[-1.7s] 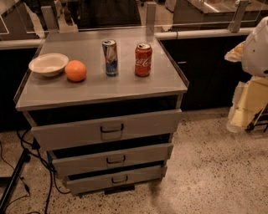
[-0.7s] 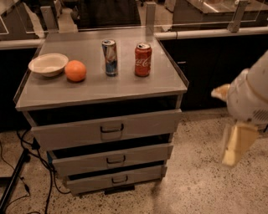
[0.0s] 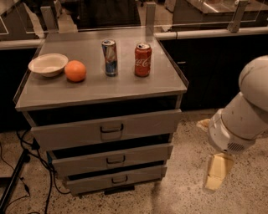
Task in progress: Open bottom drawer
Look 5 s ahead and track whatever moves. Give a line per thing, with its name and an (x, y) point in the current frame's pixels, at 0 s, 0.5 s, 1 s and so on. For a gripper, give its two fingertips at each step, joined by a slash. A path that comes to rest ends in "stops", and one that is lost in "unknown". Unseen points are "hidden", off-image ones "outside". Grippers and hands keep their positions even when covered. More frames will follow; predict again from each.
robot gripper with yellow fingers: (197, 124)/(209, 191) (197, 127)/(210, 193) (186, 138)/(197, 202) (170, 152)/(179, 212) (155, 160)/(164, 212) (155, 166)/(164, 212) (151, 176)/(157, 212) (146, 181)/(149, 212) (144, 184)/(147, 212) (140, 178)/(141, 212) (139, 177)/(139, 212)

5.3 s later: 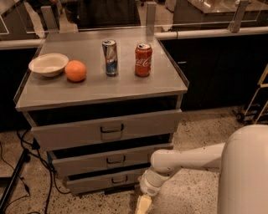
robot gripper with yellow fingers: (139, 178)/(139, 212) (141, 176)/(138, 212) (142, 176)/(138, 212) (142, 176)/(137, 212) (142, 176)/(136, 212) (142, 176)/(136, 211) (142, 174)/(134, 209) (140, 170)/(132, 203) (140, 167)/(132, 199) (142, 167)/(134, 199) (143, 166)/(136, 198)

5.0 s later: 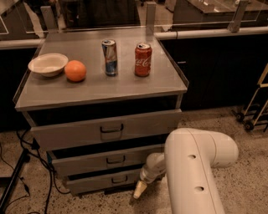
robot gripper with yellow fingers: (143, 166)/(136, 198) (142, 166)/(135, 195) (142, 166)/(136, 195) (142, 168)/(136, 198) (142, 171)/(137, 201) (142, 173)/(138, 203) (142, 172)/(139, 201) (145, 176)/(140, 208) (145, 171)/(139, 204) (143, 167)/(137, 200) (142, 167)/(136, 198)

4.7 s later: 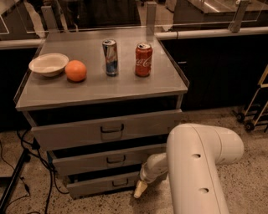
grey drawer with black handle: (117, 181) (117, 181) (117, 181) (117, 181) (117, 183) (117, 183) (117, 183) (117, 183) (117, 183) (117, 183) (117, 187)
robot gripper with yellow fingers: (142, 166)/(137, 197) (141, 167)/(136, 198) (142, 170)/(137, 201) (142, 173)/(138, 204) (145, 176)/(141, 211) (144, 174)/(139, 208) (144, 170)/(139, 203) (144, 168)/(138, 200) (140, 173)/(137, 203) (140, 176)/(137, 205) (142, 180)/(140, 209)

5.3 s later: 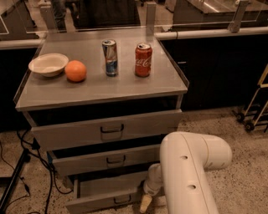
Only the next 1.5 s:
grey drawer with black handle: (118, 191) (118, 193) (118, 195) (118, 196)
robot gripper with yellow fingers: (144, 184)/(142, 212) (150, 191)/(148, 212) (152, 195)/(150, 212) (152, 196)/(151, 212)

